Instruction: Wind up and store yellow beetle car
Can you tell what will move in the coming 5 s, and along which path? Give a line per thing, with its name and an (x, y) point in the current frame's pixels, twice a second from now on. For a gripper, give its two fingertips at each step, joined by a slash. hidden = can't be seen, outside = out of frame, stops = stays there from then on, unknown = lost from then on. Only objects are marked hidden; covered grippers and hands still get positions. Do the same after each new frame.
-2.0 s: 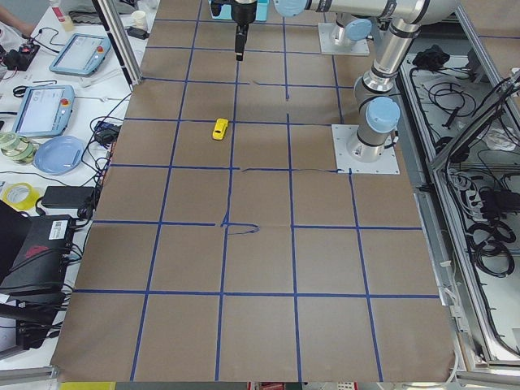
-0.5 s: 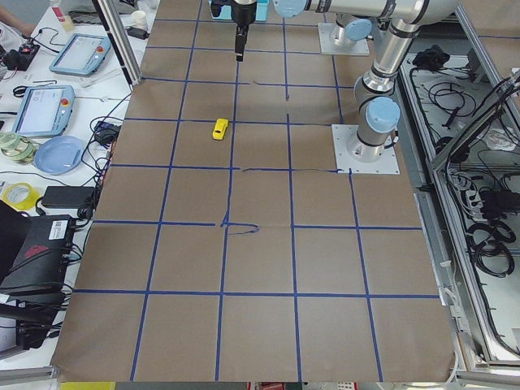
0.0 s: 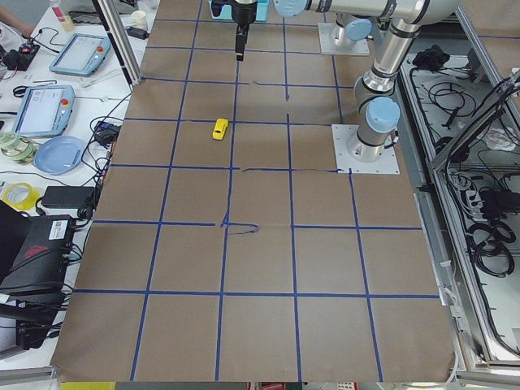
robot's left gripper: (240, 61)/(243, 45) (240, 59)/(244, 43) (239, 59)/(244, 44) (239, 61)/(245, 46) (238, 65)/(245, 50) (232, 86)/(245, 73) (224, 106)/(242, 97) (213, 118)/(234, 116) (210, 121)/(230, 124) (210, 122)/(228, 126) (211, 127)/(228, 130)

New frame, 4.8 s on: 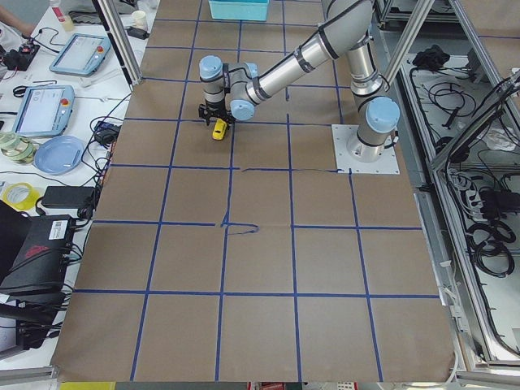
yellow toy beetle car: (220, 128) (220, 128) (220, 128) (219, 129) (219, 130) (219, 131) (219, 138) (218, 146) (217, 155) (217, 162) hidden
robot's left gripper: (210, 125)/(228, 128) (213, 128)/(230, 130) (214, 127)/(229, 129) (217, 128)/(226, 129) (215, 127)/(225, 128) (216, 130)/(225, 130) (215, 136)/(224, 136) (214, 147)/(224, 147) (214, 158)/(224, 158) (214, 161)/(225, 161) (208, 158)/(229, 158)

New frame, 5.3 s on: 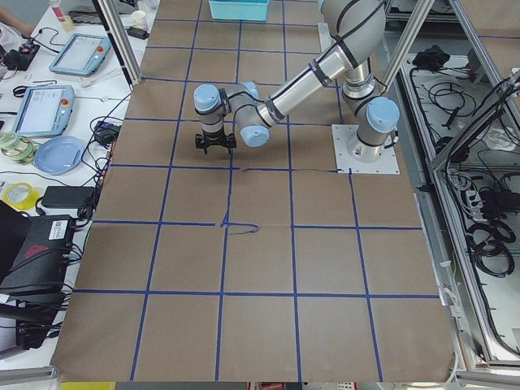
robot's left gripper: (208, 152)/(229, 152) (210, 126)/(231, 123) (213, 92)/(233, 86) (227, 77)/(240, 64) (246, 65)/(250, 50) (245, 62)/(246, 46) (242, 59)/(242, 43) (240, 53)/(241, 37) stops
robot's right gripper: outside outside outside outside outside (255, 2)/outside (248, 11)/(233, 8) (240, 17)/(224, 17) (244, 24)/(228, 24) (245, 26)/(230, 26) (238, 26)/(231, 26)

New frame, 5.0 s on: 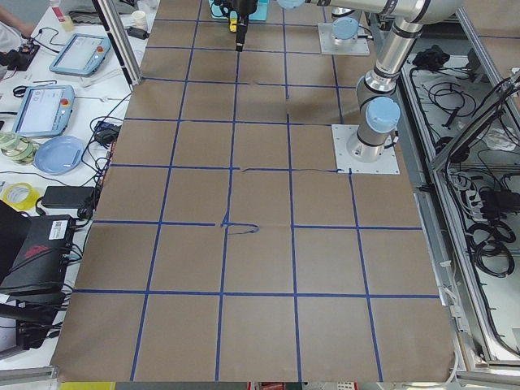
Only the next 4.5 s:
robot's right gripper: (238, 25)/(230, 25) (232, 10)/(224, 9) outside outside (249, 3)/(242, 3) outside outside outside outside outside

